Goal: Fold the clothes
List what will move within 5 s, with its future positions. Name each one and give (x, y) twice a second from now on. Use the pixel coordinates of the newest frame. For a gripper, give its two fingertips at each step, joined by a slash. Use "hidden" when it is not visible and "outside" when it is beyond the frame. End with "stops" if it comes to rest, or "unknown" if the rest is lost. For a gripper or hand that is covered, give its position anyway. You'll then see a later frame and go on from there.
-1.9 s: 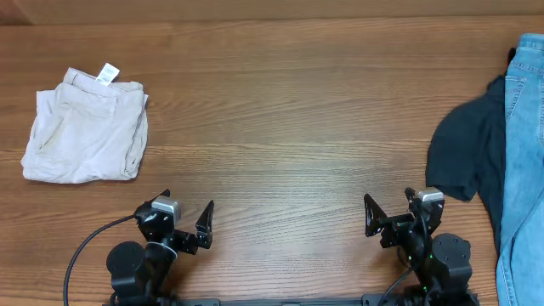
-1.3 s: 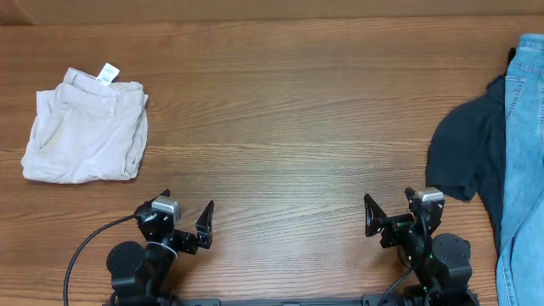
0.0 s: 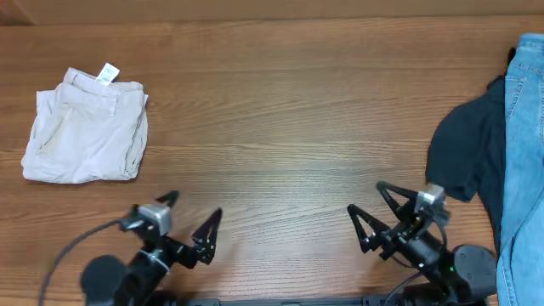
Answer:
dark Nike T-shirt: (478, 153) (478, 153) (478, 153) (478, 153) (478, 153) (478, 153) (478, 153) (478, 153) (456, 150) (399, 170) (348, 192)
blue jeans: (527, 170) (527, 170) (527, 170) (527, 170) (527, 170) (527, 170) (527, 170) (527, 170) (520, 169) (508, 166) (497, 164)
plain black garment: (529, 136) (529, 136) (529, 136) (529, 136) (529, 136) (529, 136) (529, 136) (529, 136) hidden hidden (491, 140)
robot's left gripper: (176, 192)/(217, 208) (129, 129)/(177, 122) (157, 127)/(198, 120) (174, 137)/(217, 137) (174, 136)/(216, 136) (172, 136)/(215, 136) (169, 133)/(212, 133) (168, 132)/(212, 132) (168, 129)/(212, 129) (167, 121)/(211, 122) (165, 120)/(210, 121)
robot's right gripper: (348, 211)/(377, 186) (357, 126)/(399, 129) (462, 117)/(493, 145) (486, 123)/(509, 154) (465, 124)/(485, 154) (472, 130)/(491, 162) (453, 138)/(474, 169) (452, 156)/(457, 162) (404, 92)/(404, 92) (274, 97)/(274, 97) (213, 168)/(229, 148)

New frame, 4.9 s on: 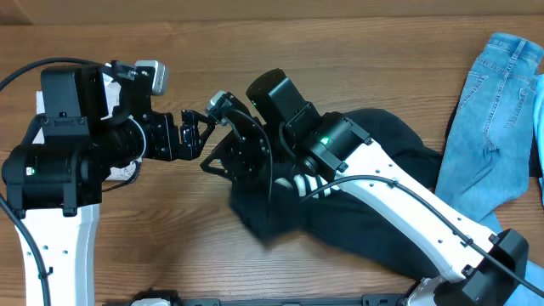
blue jeans: (497, 163) (494, 167) (491, 170) (504, 159) (517, 147) (523, 145) (517, 158) (513, 167) stops
plain black garment: (491, 140) (491, 140) (491, 140) (494, 142) (497, 144) (500, 145) (504, 146) stops
robot's left gripper: (166, 120)/(210, 121) (165, 121)/(210, 122) (164, 120)/(209, 123) (156, 120)/(203, 123) (156, 124)/(203, 129) (156, 129)/(203, 134) (156, 128)/(203, 132) (156, 125)/(203, 129) (171, 128)/(216, 132) (230, 135)/(248, 140) (259, 150)/(273, 160)
robot's right gripper: (205, 173)/(216, 157) (423, 102)/(440, 114) (430, 149)/(457, 174) (461, 150)/(492, 184) (467, 185)/(467, 186) outside (451, 160)/(451, 160) (513, 174)/(514, 176) (402, 121)/(413, 134) (360, 149)/(381, 156) (361, 154)/(383, 161)

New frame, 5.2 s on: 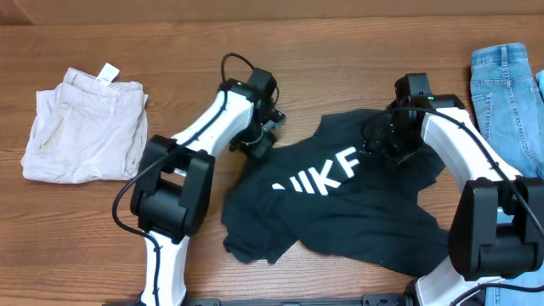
dark Nike T-shirt: (345, 194) (285, 182) (285, 182) (285, 181) (280, 178) (233, 153) (233, 153) (233, 153) (237, 154) (240, 156) (244, 157)
folded beige shorts: (87, 128) (87, 128) (87, 128) (87, 128) (87, 128) (75, 133) stops
robot's left gripper: (253, 153)/(253, 153) (155, 137)/(155, 137) (184, 118)/(204, 116) (246, 84)/(266, 95) (227, 97)/(227, 97) (154, 95)/(155, 95) (147, 44)/(171, 41) (133, 85)/(154, 83) (156, 112)/(180, 112) (158, 172)/(180, 167) (181, 199)/(201, 194)
robot's right gripper: (362, 154)/(383, 162) (355, 148)/(383, 155) (321, 102)/(321, 102) (327, 123)/(346, 126) (340, 136)/(362, 138) (352, 129)/(382, 133) (365, 151)/(382, 154) (370, 163)/(370, 163) (348, 159)/(369, 166) (357, 168)/(357, 168) (402, 187)/(402, 187)

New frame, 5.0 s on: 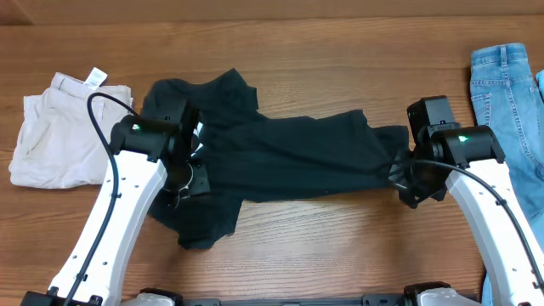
dark Nike T-shirt: (244, 157) (244, 159) (244, 161) (248, 166) (255, 174) (259, 179) stops
robot's left gripper: (181, 199)/(201, 194) (213, 224)/(237, 223) (228, 233)/(228, 233) (174, 241)/(174, 241) (169, 243)/(171, 243) (164, 238)/(180, 232) (179, 204)/(202, 198) (193, 191)/(211, 188) (190, 198)/(205, 195) (160, 215)/(191, 206) (157, 230)/(188, 220)
robot's right gripper: (402, 187)/(402, 187) (398, 186)/(398, 186) (397, 185)/(398, 185) (406, 201)/(406, 201) (386, 160)/(400, 166) (361, 130)/(374, 135) (351, 122)/(356, 124) (374, 86)/(376, 87) (377, 141)/(388, 147) (387, 171)/(405, 182) (371, 231)/(385, 243)

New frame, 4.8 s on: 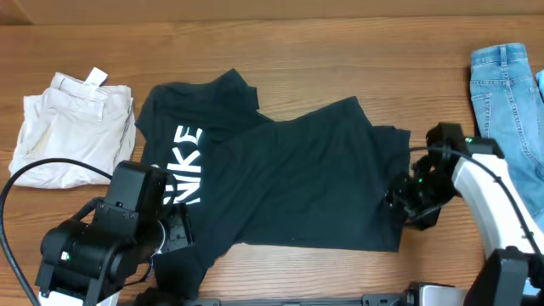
dark Nike T-shirt: (261, 177) (261, 177) (256, 174) (238, 167) (236, 162) (236, 162) (240, 152) (239, 153) (249, 159) (259, 148) (270, 145)
robot's left gripper: (157, 230)/(187, 221) (157, 228)/(189, 218) (164, 231)/(196, 221) (210, 251)/(238, 245) (219, 232)/(244, 229) (233, 237)/(247, 238) (231, 244)/(231, 244) (117, 150)/(117, 150) (99, 124)/(99, 124) (103, 100)/(103, 100) (36, 141)/(37, 141)
robot's right gripper: (377, 213)/(395, 226) (371, 234)/(376, 239) (386, 204)/(386, 204) (387, 148)/(387, 148) (383, 115)/(383, 116) (381, 111)/(381, 111) (381, 108)/(381, 108) (406, 126)/(406, 127) (461, 105)/(461, 105) (487, 92)/(487, 92) (493, 91)/(493, 91)

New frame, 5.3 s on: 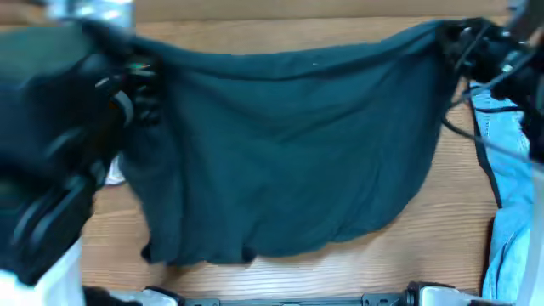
dark Nike T-shirt: (280, 143) (227, 173) (249, 175) (261, 144) (256, 170) (268, 136) (268, 149) (302, 149) (297, 155) (291, 160) (287, 165)
robot's left gripper: (130, 46)/(130, 46) (15, 181)/(15, 181) (50, 108)/(50, 108) (62, 114)/(62, 114) (53, 129)/(53, 129) (92, 81)/(93, 81) (55, 130)/(59, 130) (161, 39)/(163, 39) (92, 34)/(157, 40) (56, 96)/(135, 97) (144, 102)/(172, 104)
robot's right gripper: (433, 36)/(433, 36) (495, 104)/(495, 104) (489, 82)/(489, 82) (485, 90)/(485, 90) (514, 111)/(514, 111) (508, 92)/(509, 92) (513, 120)/(513, 120) (456, 72)/(465, 76) (416, 72)/(450, 85) (387, 123)/(387, 123) (351, 140)/(351, 140)

